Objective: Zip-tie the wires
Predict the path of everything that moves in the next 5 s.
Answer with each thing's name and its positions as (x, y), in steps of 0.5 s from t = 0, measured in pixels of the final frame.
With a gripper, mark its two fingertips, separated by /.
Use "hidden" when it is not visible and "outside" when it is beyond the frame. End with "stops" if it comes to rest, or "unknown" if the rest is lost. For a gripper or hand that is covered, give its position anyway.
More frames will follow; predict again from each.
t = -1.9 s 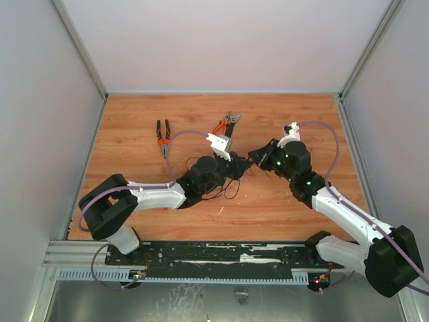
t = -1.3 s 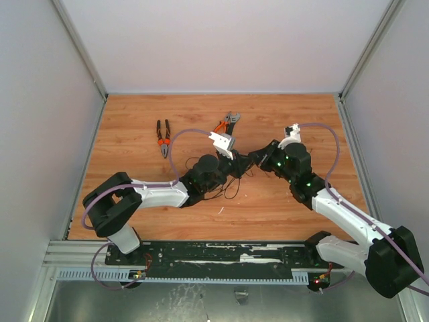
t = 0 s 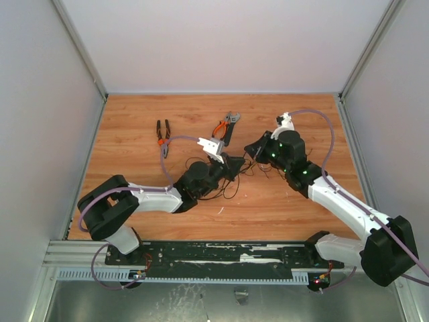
black zip tie: (245, 154) (245, 150) (245, 147) (244, 147) (239, 147) (231, 142) (226, 138) (226, 137) (224, 135) (220, 131) (214, 129)
bundle of thin wires: (232, 176) (233, 175) (235, 175) (235, 175) (234, 175) (230, 175) (227, 174) (227, 174) (226, 174) (223, 174) (221, 173)
left gripper: (245, 160)/(244, 163) (243, 162)/(242, 165) (241, 164)/(240, 167) (241, 165)/(240, 168) (236, 165)/(235, 168) (226, 162)/(225, 165) (223, 158)/(222, 161) (222, 157)/(222, 161) (221, 156)/(220, 159) (216, 152)/(216, 155) (211, 149)/(211, 153)
right gripper: (245, 148)/(246, 150) (247, 138)/(248, 140) (249, 128)/(251, 130) (251, 127)/(252, 129) (251, 131)/(262, 126) (243, 156)/(260, 136) (227, 175)/(235, 151) (221, 169)/(225, 153) (221, 164)/(222, 160) (228, 161)/(228, 158) (236, 159)/(237, 156)

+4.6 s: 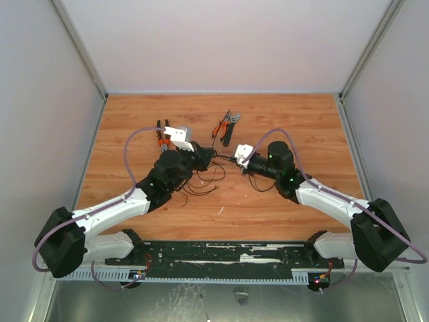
black zip tie: (219, 130) (213, 128) (207, 126) (202, 124) (199, 122) (197, 122) (196, 122) (197, 123) (198, 123) stops
left gripper: (215, 150)/(214, 154) (210, 149)/(209, 152) (205, 148)/(205, 151) (201, 146)/(200, 149) (198, 144)/(197, 148) (196, 144)/(195, 148) (195, 144)/(195, 148) (197, 145)/(196, 148) (198, 146)/(197, 149) stops
right gripper: (230, 160)/(231, 158) (239, 158)/(240, 155) (246, 156)/(248, 153) (253, 152)/(255, 150) (257, 150)/(259, 147) (259, 150)/(261, 147) (258, 153)/(261, 147) (250, 158)/(259, 146) (231, 165)/(242, 151) (198, 178)/(202, 168) (190, 171)/(195, 162)

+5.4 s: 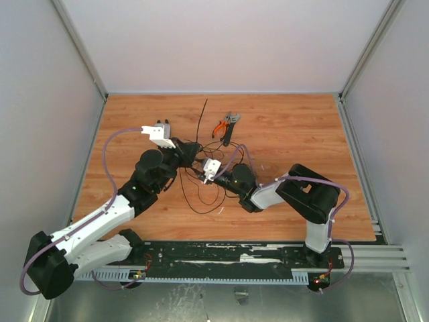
right gripper: (190, 167)/(195, 159) (192, 166)/(194, 163) (198, 174)/(200, 171) (204, 180)/(205, 178) (204, 184)/(205, 182) (202, 203)/(204, 199) (217, 186)/(227, 167) (210, 168)/(221, 144) (203, 158)/(211, 137) (202, 150)/(204, 142) (211, 146)/(212, 144)

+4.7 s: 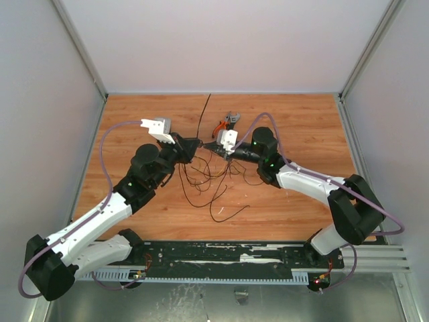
black zip tie: (202, 117) (195, 118) (193, 119) (192, 119) (193, 118) (193, 117) (193, 117) (192, 117) (193, 109) stops
bundle of thin wires: (214, 174) (214, 173) (214, 172) (214, 172) (213, 170) (213, 170) (213, 170) (213, 170) (215, 166) stops
left gripper: (200, 140)/(200, 144) (195, 141)/(195, 144) (193, 141)/(193, 145) (193, 142)/(192, 145) (193, 141)/(193, 144) (193, 140)/(193, 144) (193, 140)/(192, 144) (192, 140)/(192, 144) (193, 132)/(193, 135) stops
right gripper: (203, 146)/(204, 144) (217, 146)/(218, 144) (223, 145)/(224, 143) (223, 147)/(225, 142) (225, 154)/(232, 141) (231, 156)/(237, 144) (236, 158)/(240, 150) (241, 159)/(243, 155) (249, 154)/(251, 152) (249, 154)/(253, 148) (245, 155)/(252, 144)

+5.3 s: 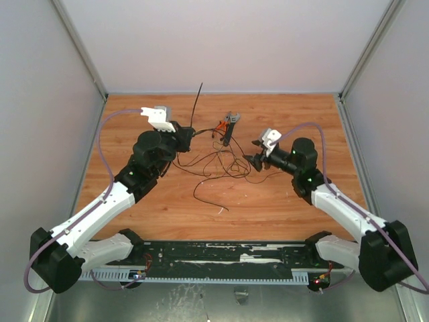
black zip tie: (195, 107) (196, 107) (193, 107) (191, 106) (190, 107) stops
bundle of thin wires: (216, 164) (217, 164) (218, 164) (218, 163) (220, 162) (221, 162) stops
right gripper: (243, 156)/(252, 142) (235, 145)/(237, 142) (250, 144)/(252, 142) (261, 142)/(263, 140) (269, 140)/(271, 138) (276, 139)/(278, 137) (284, 137)/(285, 135) (290, 136)/(292, 134) (296, 136)/(298, 134) (298, 136)/(301, 134) (293, 136)/(296, 133)

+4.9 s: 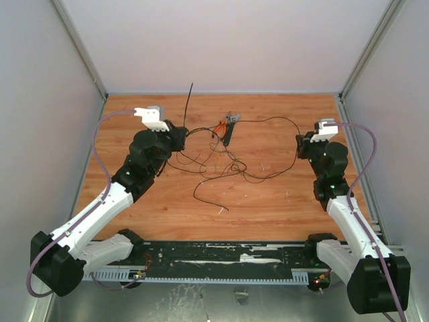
black zip tie: (187, 106) (188, 109) (191, 112) (193, 114) (191, 112) (190, 109) (191, 110) (192, 109) stops
bundle of thin wires: (224, 160) (219, 167) stops
left gripper: (188, 129)/(187, 132) (189, 131)/(188, 135) (191, 134)/(190, 137) (192, 135)/(191, 139) (192, 134)/(191, 138) (194, 135)/(193, 138) (195, 137)/(195, 140) (197, 134)/(196, 138) (197, 132)/(197, 135) stops
right gripper: (296, 138)/(298, 135) (276, 127)/(286, 123) (228, 126)/(234, 123) (187, 125)/(190, 122) (186, 123)/(187, 121) (185, 118)/(186, 116) stops

